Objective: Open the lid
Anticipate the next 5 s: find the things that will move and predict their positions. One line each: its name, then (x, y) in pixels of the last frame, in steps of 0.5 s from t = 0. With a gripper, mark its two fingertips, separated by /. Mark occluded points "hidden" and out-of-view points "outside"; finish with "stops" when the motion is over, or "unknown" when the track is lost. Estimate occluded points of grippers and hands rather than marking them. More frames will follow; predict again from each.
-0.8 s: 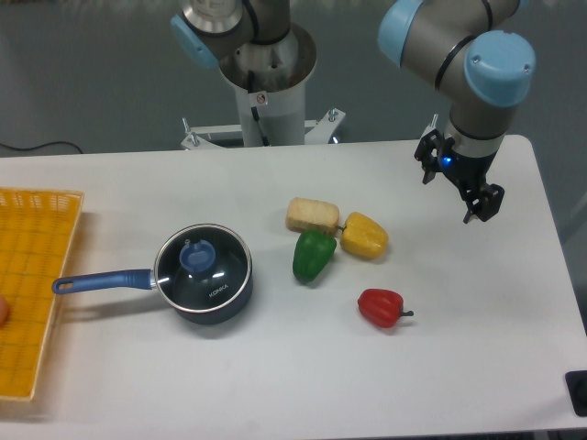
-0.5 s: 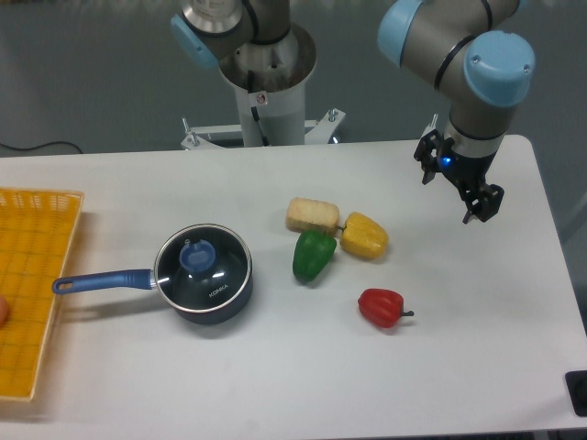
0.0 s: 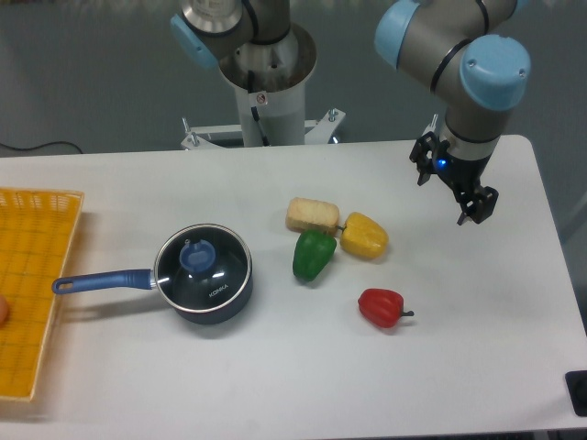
gripper: (462, 220)/(425, 184) (450, 214)/(413, 179) (388, 215)/(353, 179) (330, 208)/(286, 180) (297, 205)/(248, 192) (270, 224)/(219, 216) (239, 238)/(187, 231) (237, 247)/(185, 245) (230, 258)/(178, 257) (224, 261)/(173, 262) (222, 262)/(171, 263)

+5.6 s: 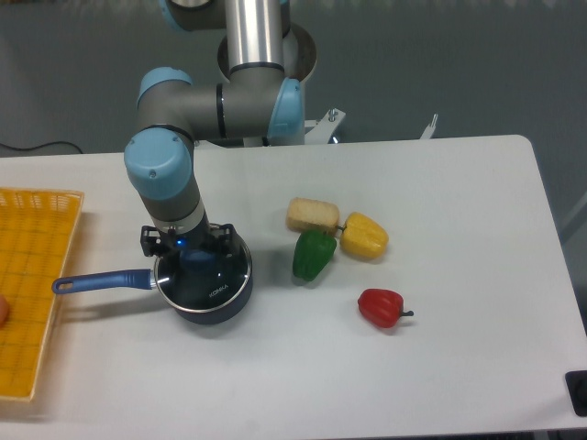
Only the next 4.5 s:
glass lid with blue knob: (203, 268) (203, 268) (203, 268) (203, 268) (204, 268) (205, 268) (205, 267) (206, 267) (212, 264) (226, 257)
gripper: (223, 260)/(172, 261) (226, 259)/(176, 260) (225, 262)/(176, 264) (223, 264)/(180, 266) (221, 264)/(181, 266) (218, 265)/(183, 266) (215, 265)/(187, 267) (215, 265)/(191, 267) (218, 263)/(194, 264) (236, 251)/(212, 253)

